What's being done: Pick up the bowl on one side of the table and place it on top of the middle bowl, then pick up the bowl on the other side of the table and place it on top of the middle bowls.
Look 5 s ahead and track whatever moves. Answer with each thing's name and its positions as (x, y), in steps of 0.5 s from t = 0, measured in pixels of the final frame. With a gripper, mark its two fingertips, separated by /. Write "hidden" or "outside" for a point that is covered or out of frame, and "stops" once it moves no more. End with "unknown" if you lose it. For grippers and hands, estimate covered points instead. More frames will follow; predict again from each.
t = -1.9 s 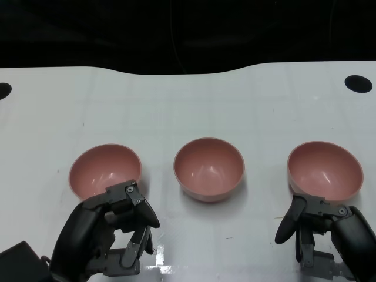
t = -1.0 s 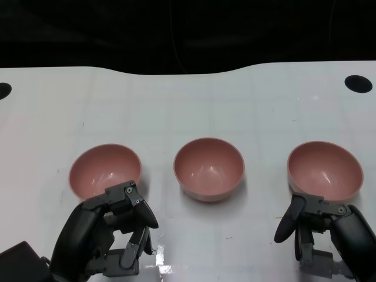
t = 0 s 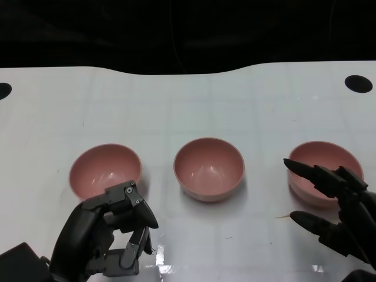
pink bowl: (325, 173) (325, 173) (326, 173) (328, 172) (319, 161) (295, 132) (247, 133) (214, 154) (207, 163) (204, 166) (204, 166)
left gripper: (146, 225)/(157, 227) (148, 226)/(159, 229) (148, 226)/(159, 229) (148, 226)/(160, 229) (149, 226)/(160, 228) (149, 226)/(160, 228) (150, 226)/(161, 228) (153, 227)/(165, 229) (156, 228)/(167, 230) (155, 227)/(166, 228) (151, 224)/(163, 225)
right gripper: (290, 214)/(284, 160) (302, 203)/(301, 138) (304, 204)/(301, 154) (306, 206)/(302, 170) (298, 196)/(295, 169) (277, 169)/(276, 143) (239, 172)/(234, 148) (213, 191)/(202, 169) (208, 198)/(191, 169) (219, 205)/(199, 169) (239, 212)/(221, 171)

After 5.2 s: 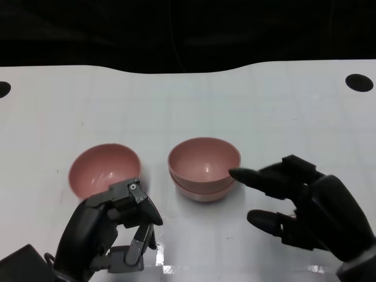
pink bowl: (106, 176) (106, 176) (106, 176) (106, 176) (106, 176) (100, 168) (129, 137) (176, 121) (200, 140) (204, 160) (204, 160)
left gripper: (150, 223)/(162, 224) (153, 217)/(164, 205) (143, 212)/(155, 163) (119, 211)/(132, 147) (112, 217)/(128, 174) (114, 203)/(123, 177) (143, 173)/(149, 145) (181, 159)/(190, 132) (195, 175)/(211, 150) (196, 184)/(225, 153) (201, 181)/(227, 115)
right gripper: (247, 216)/(229, 172) (281, 217)/(256, 209) (301, 222)/(273, 226) (300, 223)/(275, 231) (296, 224)/(273, 234) (295, 225)/(272, 235) stops

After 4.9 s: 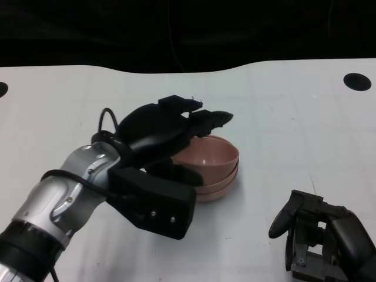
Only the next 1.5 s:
left gripper: (203, 180)/(233, 116) (192, 186)/(205, 114) (165, 205)/(172, 185) (146, 220)/(160, 222)

